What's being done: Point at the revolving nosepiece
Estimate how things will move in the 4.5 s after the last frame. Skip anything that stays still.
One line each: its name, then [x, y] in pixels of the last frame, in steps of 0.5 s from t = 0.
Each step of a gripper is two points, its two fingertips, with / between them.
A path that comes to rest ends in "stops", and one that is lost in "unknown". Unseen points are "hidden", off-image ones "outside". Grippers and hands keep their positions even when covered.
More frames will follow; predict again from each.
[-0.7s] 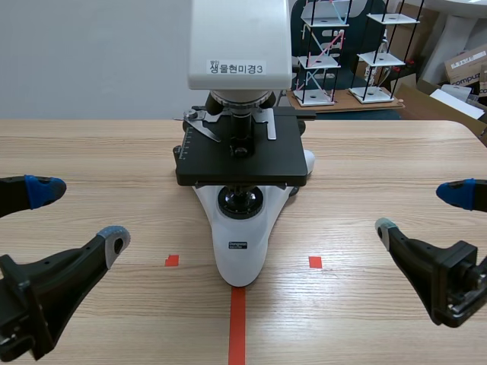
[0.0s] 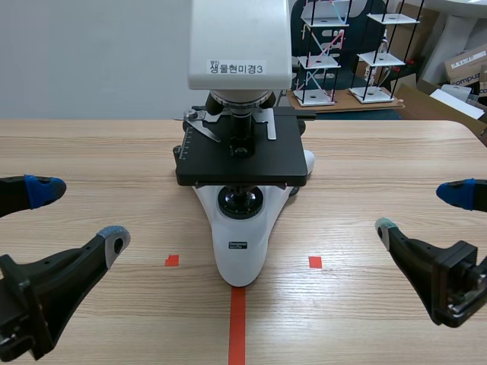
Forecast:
robot's left gripper: [68, 191]/[120, 229] [68, 191]/[120, 229] [71, 215]/[121, 254] [71, 239]/[119, 280] stops
robot's right gripper: [391, 226]/[446, 194] [392, 226]/[446, 194] [431, 134]/[432, 134] [399, 95]/[399, 94] [351, 59]/[351, 59] [324, 76]/[324, 76] stops

